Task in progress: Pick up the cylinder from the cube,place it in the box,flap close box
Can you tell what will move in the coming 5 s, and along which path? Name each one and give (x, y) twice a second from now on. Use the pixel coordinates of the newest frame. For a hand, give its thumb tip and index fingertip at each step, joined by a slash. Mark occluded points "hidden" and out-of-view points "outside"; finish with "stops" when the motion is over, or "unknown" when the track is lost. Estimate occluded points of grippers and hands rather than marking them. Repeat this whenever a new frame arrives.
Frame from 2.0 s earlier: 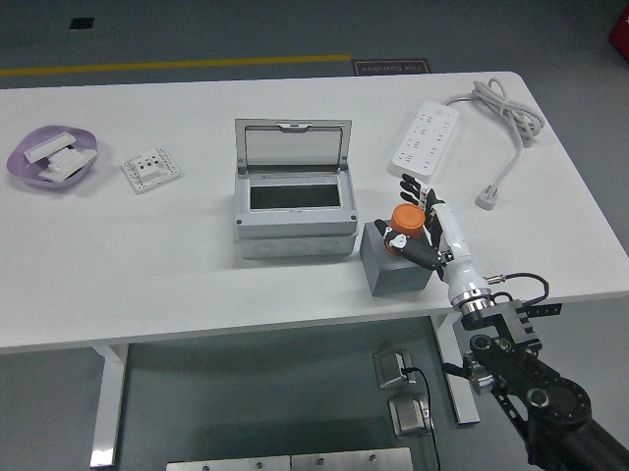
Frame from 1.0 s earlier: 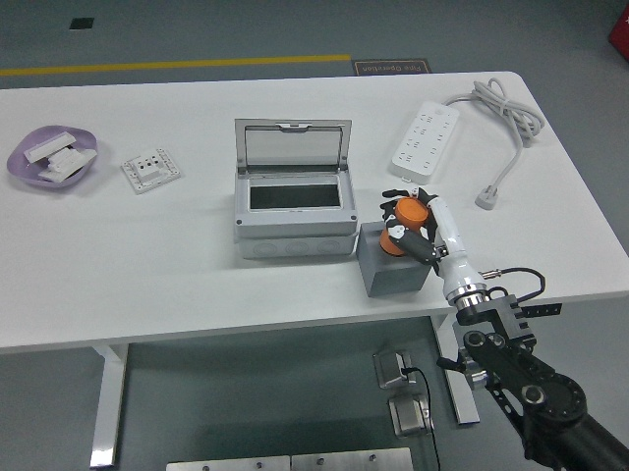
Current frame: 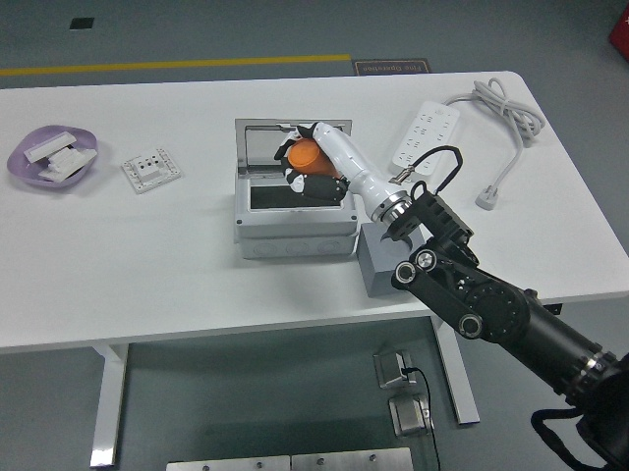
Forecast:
orange cylinder: (313, 164) (306, 157) (313, 169) (313, 172) (308, 188) (296, 196) (291, 196) stops
black and white robot hand: (285, 163)/(276, 157) (275, 162)/(266, 153) (282, 169)/(275, 163) (282, 172)/(270, 162) (267, 188)/(261, 132) (241, 186)/(238, 115) (255, 133)/(257, 65) (282, 156)/(291, 94) (268, 190)/(263, 129) (276, 159)/(272, 95) (294, 148)/(296, 92)
human hand on the left: outside outside outside outside outside (56, 72)/(47, 77) (120, 63)/(116, 68) (155, 30)/(155, 36) (154, 40)/(158, 48) (156, 42)/(161, 50) (161, 39)/(166, 47)
human hand on the right: outside outside outside outside outside outside (255, 88)/(263, 108) (273, 132)/(277, 158) stops

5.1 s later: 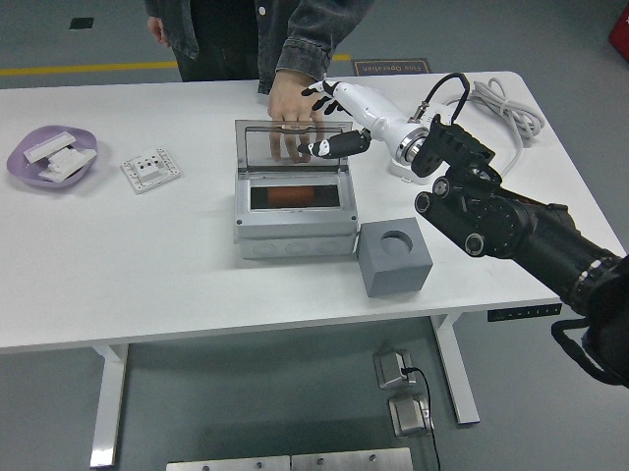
transparent hinged box lid: (293, 145) (293, 153) (292, 163) (290, 178) (289, 189) stops
black and white robot hand: (298, 148)/(302, 93) (289, 166)/(289, 111) (284, 188)/(281, 132) (274, 211)/(268, 154) (296, 205)/(297, 147) (340, 186)/(353, 130) (410, 201)/(428, 162) (419, 211)/(435, 179) (417, 207)/(431, 176) (450, 156)/(446, 125) (540, 66)/(497, 29)
human hand on the right: (272, 132)/(276, 161) (273, 131)/(276, 160) (273, 130)/(276, 159) (273, 130)/(275, 158) (169, 94)/(167, 113) (8, 39)/(0, 47) outside outside outside outside outside

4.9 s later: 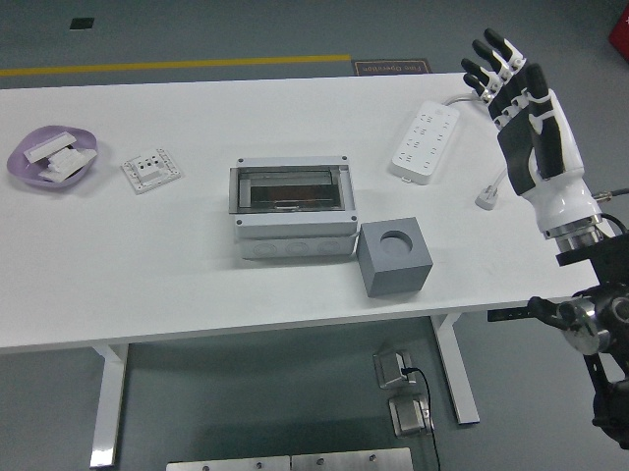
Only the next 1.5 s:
black and white robot hand: (534, 66)/(486, 31) (566, 65)/(538, 18) (509, 102)/(511, 74) (498, 123)/(503, 100)

